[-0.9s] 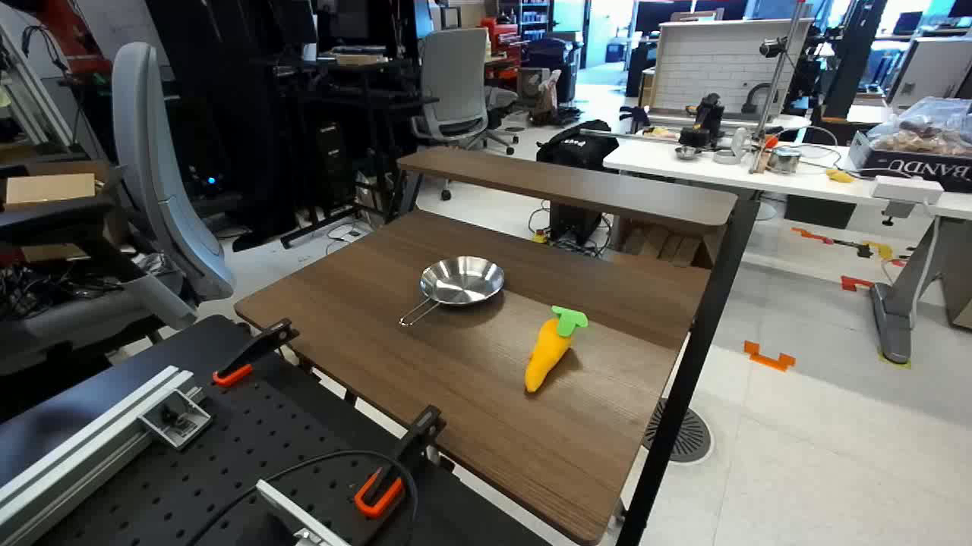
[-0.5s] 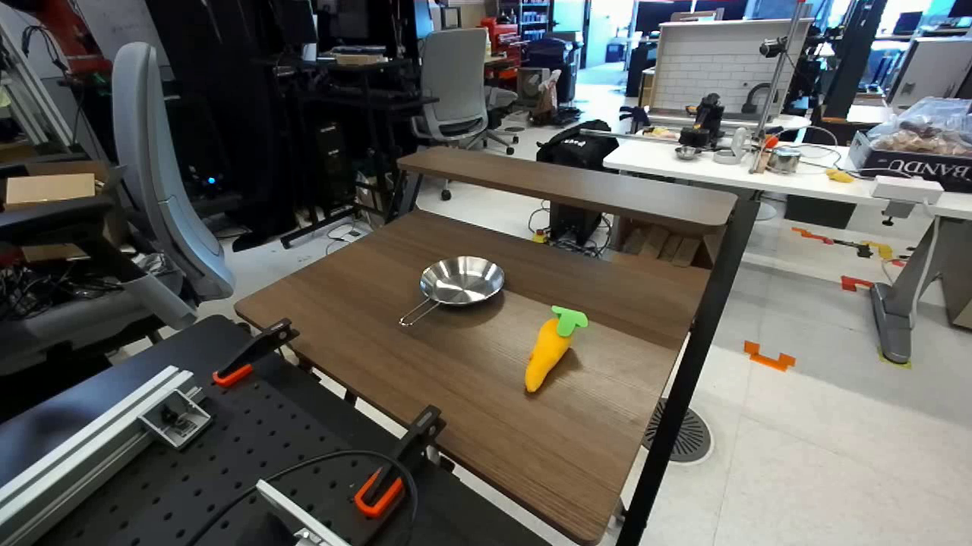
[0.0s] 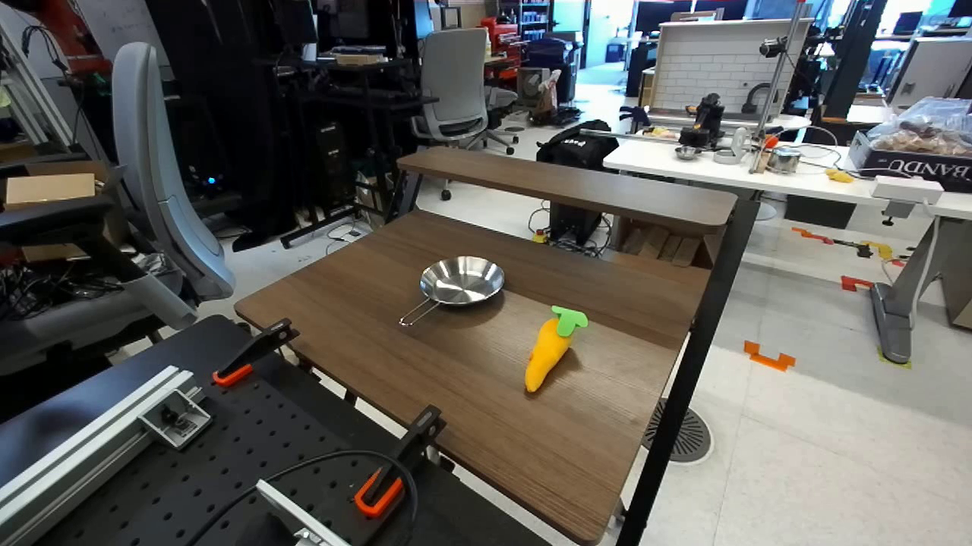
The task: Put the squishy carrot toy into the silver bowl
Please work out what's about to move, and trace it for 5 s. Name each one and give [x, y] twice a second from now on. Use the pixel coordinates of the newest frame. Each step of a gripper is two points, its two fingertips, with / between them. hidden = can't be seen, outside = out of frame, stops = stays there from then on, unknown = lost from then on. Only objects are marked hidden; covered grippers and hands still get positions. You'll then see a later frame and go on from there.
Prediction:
gripper: [303, 38]/[242, 42] [303, 38]/[242, 42] [309, 46]/[248, 49] [355, 109]/[291, 103] [428, 202]/[361, 182] [485, 270]/[419, 244] [528, 308]/[464, 283] [579, 335]/[513, 310] [604, 345]/[537, 322] [600, 344]/[535, 325] [590, 364]/[529, 344]

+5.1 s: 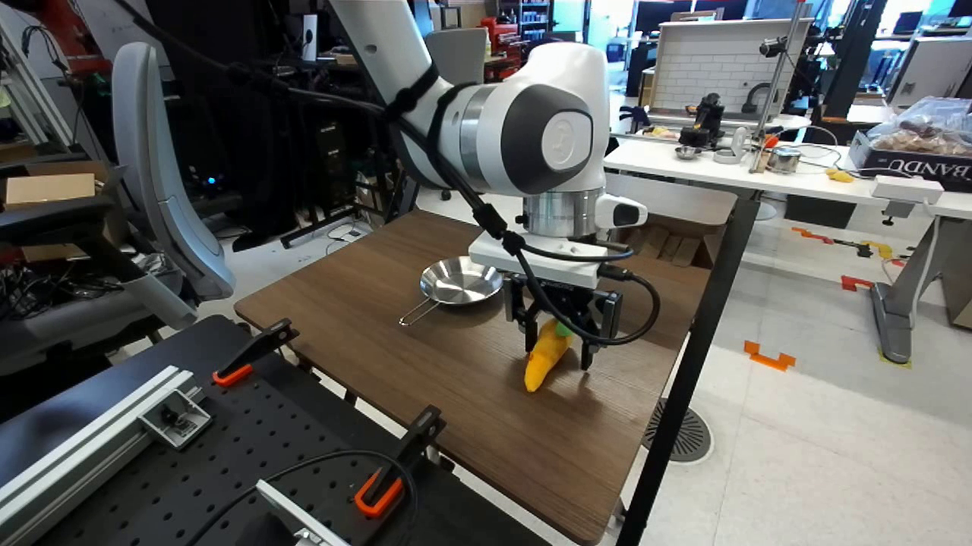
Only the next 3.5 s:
orange squishy carrot toy: [553, 347] [553, 345] [550, 330] [527, 302] [504, 275] [486, 258] [478, 263] [469, 268]
gripper: [584, 367]/[531, 351] [563, 360]/[544, 355] [558, 347]/[550, 344] [541, 309]/[533, 308] [514, 275]/[507, 274] [490, 261]/[483, 261] [469, 255]/[461, 255] [473, 254]/[439, 255]

